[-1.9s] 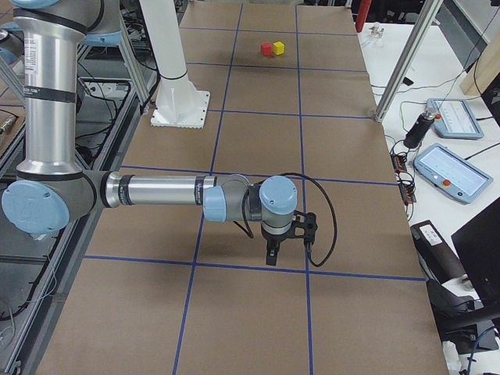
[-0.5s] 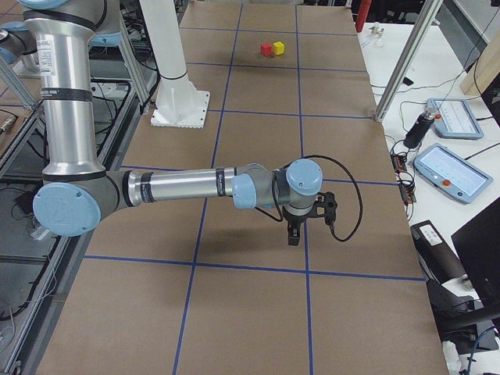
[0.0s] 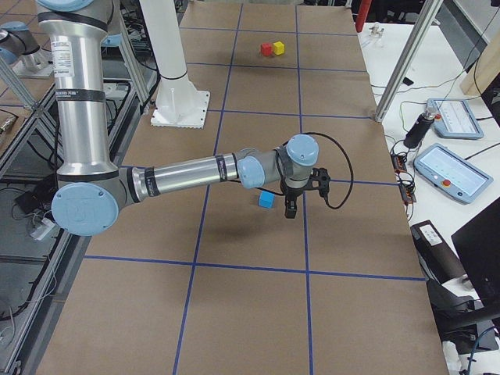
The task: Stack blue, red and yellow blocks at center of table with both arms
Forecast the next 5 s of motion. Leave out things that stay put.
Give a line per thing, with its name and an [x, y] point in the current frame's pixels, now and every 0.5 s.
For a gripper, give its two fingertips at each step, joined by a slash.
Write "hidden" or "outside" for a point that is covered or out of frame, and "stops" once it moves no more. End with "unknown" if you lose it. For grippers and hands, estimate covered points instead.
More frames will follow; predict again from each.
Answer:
blue block: [266, 198] [266, 198] [266, 198] [266, 198] [268, 195] [270, 188] [286, 158] [294, 129] [288, 111] [285, 107] [284, 109]
robot's right gripper: [287, 190]/[288, 213] [279, 179]/[278, 199] [274, 180]/[271, 199] [271, 187]/[268, 205] [268, 189]/[266, 206] [269, 188]/[267, 198] [286, 154]/[286, 164] [299, 116]/[300, 124] [288, 103]/[289, 110] [284, 103]/[284, 109] [282, 103]/[283, 110]

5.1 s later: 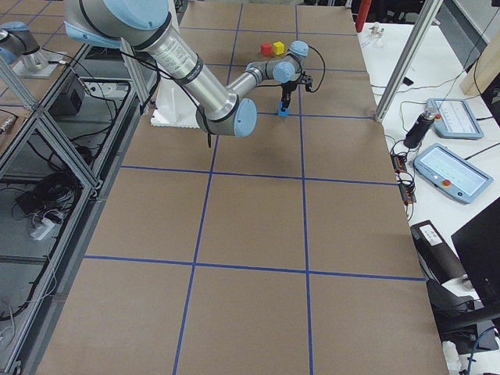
red block: [266, 49] [266, 49] [266, 49] [266, 49] [266, 49] [266, 49] [266, 49] [266, 49] [269, 58] [273, 70] [279, 87]
robot's left gripper: outside outside [282, 4]/[283, 11] [270, 22]/[274, 29] [263, 34]/[268, 42] [261, 41]/[265, 49] [262, 44]/[266, 52] [262, 46]/[264, 50] [264, 47]/[266, 52] [271, 67]/[272, 73] [281, 87]/[281, 93]
robot's right gripper: [283, 102]/[283, 111] [289, 94]/[289, 107] [305, 108]/[307, 122] [316, 139]/[321, 155] [316, 160]/[323, 178] [315, 162]/[322, 180] [314, 163]/[321, 181] [314, 164]/[321, 182] [314, 164]/[321, 182] [313, 166]/[320, 184] [313, 167]/[319, 185]

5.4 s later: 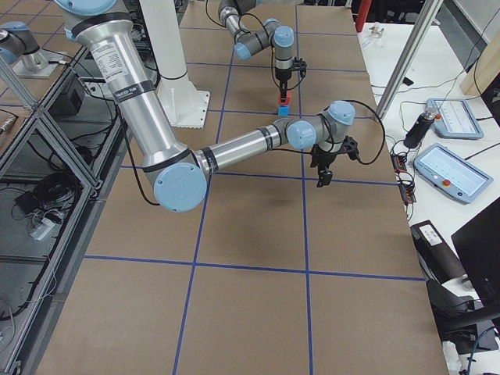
robot's left gripper: [282, 94]/[282, 101] [283, 95]/[282, 102] [283, 95]/[282, 102] [283, 95]/[282, 102] [284, 96]/[283, 103] [285, 96]/[284, 104] [287, 92]/[286, 103] [292, 67]/[292, 77] [284, 38]/[285, 48] [276, 31]/[278, 40] [276, 35]/[279, 44]

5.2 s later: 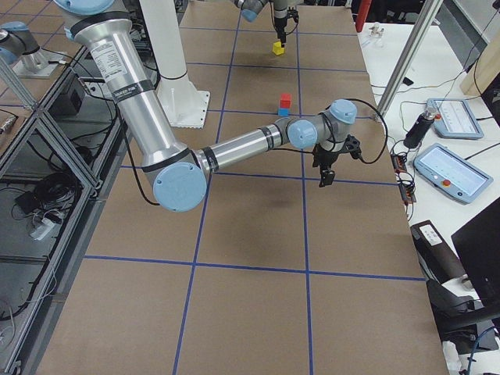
yellow block: [278, 48] [278, 48] [278, 48] [279, 46] [281, 48] [287, 62] [293, 76] [290, 85] [286, 92] stops
robot's left gripper: [278, 38]/[281, 47] [278, 40]/[281, 48] [275, 42]/[278, 51] [276, 45]/[278, 51] [279, 42]/[280, 47] [288, 49]/[289, 55] [294, 72]/[294, 79] [288, 84]/[287, 91] [285, 88]/[284, 95] stops

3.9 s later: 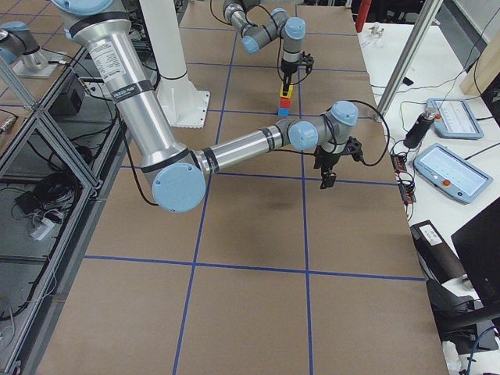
robot's left gripper: [285, 88]/[284, 94] [284, 88]/[283, 95] [283, 90]/[282, 97] [284, 86]/[282, 98] [290, 78]/[289, 90] [298, 34]/[296, 44] [295, 1]/[292, 10] outside outside outside outside
robot's right gripper: [316, 169]/[322, 188] [316, 169]/[322, 187] [316, 169]/[323, 187] [316, 169]/[323, 187] [317, 168]/[324, 186] [320, 170]/[328, 189] [331, 187]/[338, 208] [324, 217]/[328, 242] [318, 222]/[318, 248] [311, 229]/[310, 256] [306, 234]/[304, 262]

